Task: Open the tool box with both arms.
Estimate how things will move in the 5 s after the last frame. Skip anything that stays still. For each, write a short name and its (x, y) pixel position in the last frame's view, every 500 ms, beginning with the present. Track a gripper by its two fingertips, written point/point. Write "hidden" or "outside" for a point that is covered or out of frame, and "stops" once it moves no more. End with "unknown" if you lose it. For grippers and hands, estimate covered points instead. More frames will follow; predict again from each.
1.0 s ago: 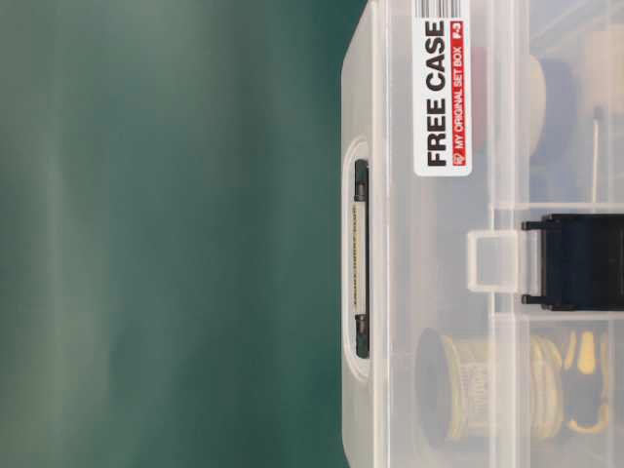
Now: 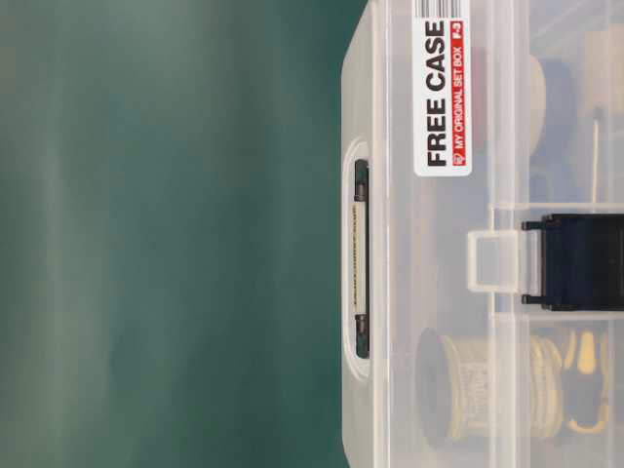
translucent plastic toolbox: (497, 244) (497, 244) (497, 244) (497, 244) (478, 244) (454, 245) (435, 248) (428, 248) (431, 248) (433, 247) (440, 247)
right gripper: outside outside (369, 8)/(312, 0) (367, 9)/(308, 0) outside outside (265, 10)/(171, 0) (272, 19)/(161, 2) (284, 35)/(144, 7) (295, 51)/(127, 11) (297, 45)/(120, 10)

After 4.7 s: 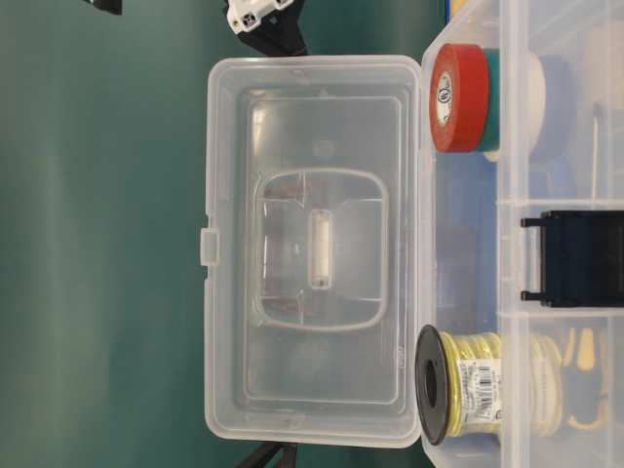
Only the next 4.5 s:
translucent plastic toolbox: (434, 247) (444, 247) (454, 247) stops
right gripper: (300, 58)/(120, 13) (294, 36)/(121, 7) (288, 14)/(122, 2) outside outside outside outside outside outside outside

